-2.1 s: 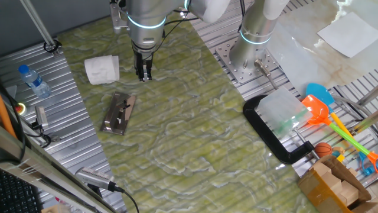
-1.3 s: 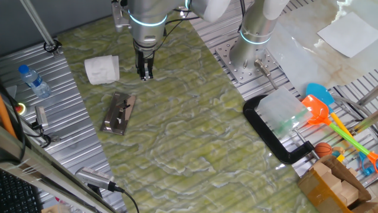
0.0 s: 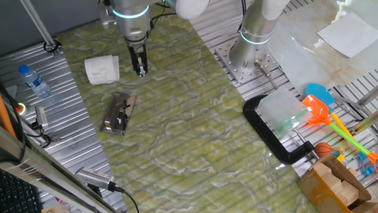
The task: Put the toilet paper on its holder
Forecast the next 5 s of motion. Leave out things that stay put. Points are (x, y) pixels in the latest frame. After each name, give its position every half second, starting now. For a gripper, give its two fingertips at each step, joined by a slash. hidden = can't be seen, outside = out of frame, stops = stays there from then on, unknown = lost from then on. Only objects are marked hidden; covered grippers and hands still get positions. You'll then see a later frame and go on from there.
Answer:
gripper: (142, 77)/(142, 77) (139, 73)/(139, 73) (132, 69)/(132, 69) (128, 66)/(128, 66) (122, 65)/(122, 65) (122, 61)/(122, 61) (122, 61)/(122, 61) (123, 61)/(123, 61) (121, 63)/(121, 63) (122, 62)/(122, 62) (124, 62)/(124, 62)

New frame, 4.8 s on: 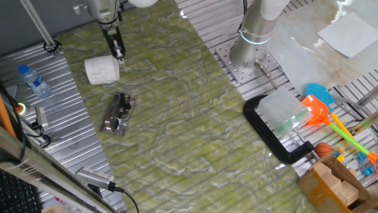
gripper: (123, 62)/(123, 62) (124, 62)/(124, 62) (123, 62)/(123, 62) (122, 62)/(122, 62) (121, 62)/(121, 62) (122, 61)/(122, 61) (124, 61)/(120, 61) (125, 63)/(119, 60) (128, 64)/(116, 58) (130, 65)/(114, 55) (130, 65)/(114, 55)

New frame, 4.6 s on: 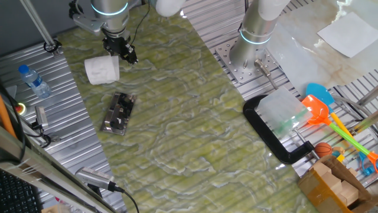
gripper: (130, 65)/(114, 55) (130, 65)/(114, 55) (126, 66)/(116, 56) (124, 67)/(117, 56) (123, 68)/(117, 54) (121, 68)/(117, 54) (122, 69)/(119, 53) (114, 66)/(111, 50) (106, 65)/(103, 48) (101, 69)/(99, 50) (100, 73)/(97, 54)

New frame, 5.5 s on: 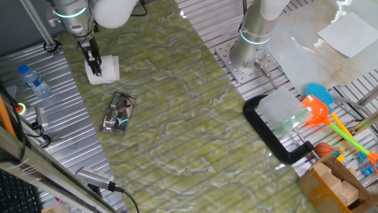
white toilet paper roll: (102, 70) (102, 70) (102, 69) (102, 69) (101, 66) (101, 64) (100, 62) (100, 62) (100, 62) (103, 65) (109, 69)
gripper: (100, 76)/(98, 57) (101, 78)/(99, 59) (102, 79)/(99, 60) (102, 77)/(99, 59) (103, 74)/(99, 59) (102, 72)/(97, 59) (101, 67)/(95, 55) (103, 63)/(92, 52) (104, 62)/(90, 55) (107, 69)/(91, 64) (112, 74)/(95, 72)

